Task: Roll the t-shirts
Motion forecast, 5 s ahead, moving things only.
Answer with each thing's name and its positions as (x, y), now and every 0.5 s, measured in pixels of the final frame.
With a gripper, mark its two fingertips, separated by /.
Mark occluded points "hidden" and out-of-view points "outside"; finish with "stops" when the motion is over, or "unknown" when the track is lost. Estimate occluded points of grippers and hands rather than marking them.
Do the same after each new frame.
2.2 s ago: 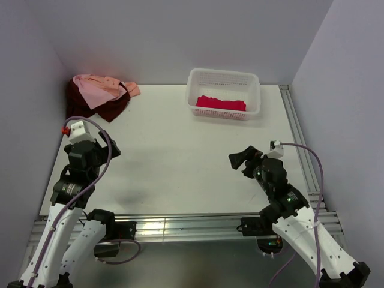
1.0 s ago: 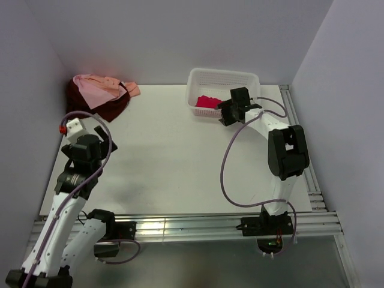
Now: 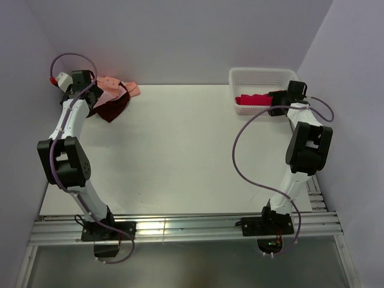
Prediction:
pink t-shirt: (97, 92) (97, 92) (98, 90) (104, 95) (134, 128) (165, 161) (184, 177) (181, 177) stops
peach t-shirt: (110, 86) (110, 86) (111, 86) (113, 88) (122, 96) (130, 104) (132, 102) (131, 103) (128, 103) (121, 104) (114, 105)
dark maroon t-shirt: (95, 102) (95, 102) (95, 102) (94, 102) (92, 102) (89, 103) (89, 103) (89, 103) (87, 103) (83, 102) (79, 101)
robot's left gripper: (84, 111)/(95, 96) (92, 118)/(102, 106) (94, 100)/(94, 100) (89, 76)/(89, 76) outside (156, 70)/(156, 70) (179, 118)/(179, 118) (170, 121)/(182, 119) (160, 117)/(169, 112) (104, 115)/(109, 106) (125, 97)/(136, 91)
robot's right gripper: (266, 96)/(266, 109) (263, 88)/(267, 104) (260, 99)/(265, 113) (257, 101)/(262, 114) (254, 103)/(260, 115) (244, 121)/(253, 128) (239, 139)/(248, 145) (238, 140)/(247, 146) (237, 141)/(245, 148) (229, 143)/(238, 148) (204, 159)/(215, 162)

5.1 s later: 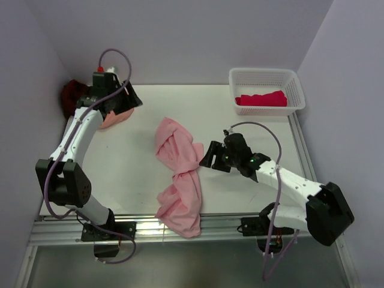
pink t-shirt: (180, 178) (180, 178) (180, 178) (175, 170) (169, 162) (164, 157) (158, 152) (154, 149) (155, 149) (162, 147) (169, 151)
robot's left gripper: (131, 109)/(142, 104) (148, 132)/(161, 130) (158, 143)/(164, 143) (152, 130)/(152, 130) (123, 106)/(123, 106) (122, 94)/(122, 94) (120, 116)/(120, 116) (116, 121)/(116, 121) (115, 121)/(115, 121) (111, 124)/(111, 124) (116, 139)/(123, 134)
robot's right gripper: (200, 163)/(211, 167) (193, 164)/(196, 165) (194, 164)/(194, 164) (203, 160)/(203, 160) (211, 139)/(211, 139) (215, 102)/(223, 104) (180, 152)/(187, 151) (160, 165)/(167, 164) (152, 160)/(154, 160) (177, 155)/(177, 155) (217, 182)/(217, 182)

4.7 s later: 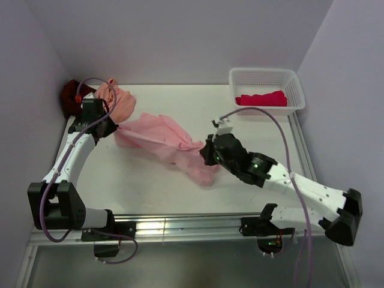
pink t-shirt: (168, 146) (170, 156) (171, 158) (171, 157) (172, 155) (180, 156) (182, 156) (182, 155) (182, 156) stops
robot's left gripper: (114, 128)/(115, 127) (116, 146)/(126, 138) (121, 159)/(130, 151) (119, 171)/(125, 163) (122, 165)/(124, 163) (117, 171)/(128, 159) (134, 176)/(142, 169) (139, 180)/(146, 175) (144, 185)/(149, 182) (147, 188)/(151, 185) (151, 192)/(153, 191)
robot's right gripper: (201, 151)/(201, 151) (217, 200)/(217, 200) (222, 201)/(222, 201) (223, 198)/(223, 198) (225, 184)/(225, 184) (244, 162)/(244, 162) (246, 156)/(246, 156) (243, 154)/(243, 154) (243, 154)/(243, 154) (242, 155)/(242, 155) (241, 156)/(241, 156)

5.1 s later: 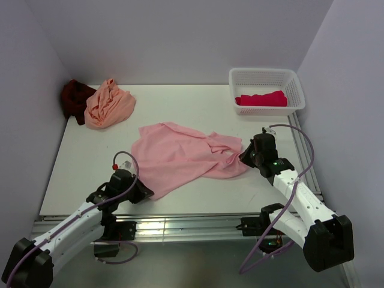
pink t-shirt: (180, 158) (180, 158) (181, 157) (182, 155) (181, 151) (165, 150) (161, 157) stops
robot's left gripper: (152, 193)/(152, 193) (152, 189)/(156, 186) (154, 189)/(158, 186) (153, 186)/(153, 186) (134, 129)/(134, 129) (96, 130)/(96, 130) (94, 139)/(94, 139) (97, 149)/(97, 149) stops
robot's right gripper: (241, 156)/(241, 156) (241, 156)/(241, 156) (241, 156)/(241, 156) (240, 157)/(240, 157) (237, 158)/(237, 158) (214, 170)/(214, 170) (194, 193)/(201, 186) (193, 206)/(201, 206) (188, 207)/(195, 211) (192, 206)/(198, 211) (186, 204)/(191, 208)

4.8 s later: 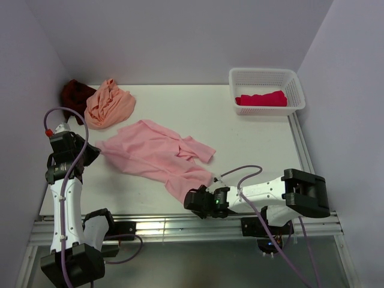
pink t-shirt: (161, 158) (161, 158) (162, 144) (162, 115) (170, 119) (166, 130) (186, 131) (177, 160) (170, 172) (175, 159) (174, 134)
robot's left gripper: (99, 150)/(99, 150) (99, 150)/(99, 150) (104, 141)/(104, 141) (79, 76)/(79, 76) (66, 79)/(66, 79) (74, 68)/(74, 68) (48, 94)/(48, 94) (85, 102)/(85, 102) (109, 136)/(109, 136) (115, 110)/(115, 110) (109, 104)/(117, 88)
robot's right gripper: (187, 204)/(193, 209) (189, 203)/(189, 203) (212, 159)/(212, 159) (240, 89)/(240, 89) (309, 84)/(309, 84) (242, 57)/(242, 57) (320, 92)/(320, 92) (240, 77)/(240, 77) (216, 103)/(216, 103) (211, 80)/(211, 80) (212, 76)/(221, 85)

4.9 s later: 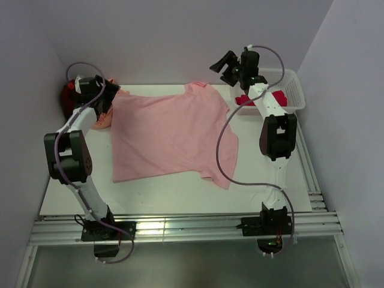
robot's left gripper: (111, 103)/(119, 87) (107, 133)/(116, 118) (115, 166)/(124, 152) (117, 172)/(124, 159) (116, 173)/(122, 162) (116, 176)/(121, 166) (116, 178)/(121, 166) (118, 183)/(121, 174) (120, 188)/(123, 179) (122, 185)/(122, 185) (121, 184)/(121, 184)
robot's right gripper: (210, 68)/(219, 77) (227, 114)/(235, 120) (228, 174)/(234, 177) (226, 182)/(232, 186) (224, 185)/(225, 185) (233, 187)/(233, 187) (235, 187)/(235, 187) (235, 187)/(235, 187) (235, 187)/(235, 187) (235, 187)/(235, 187) (239, 183)/(239, 183)

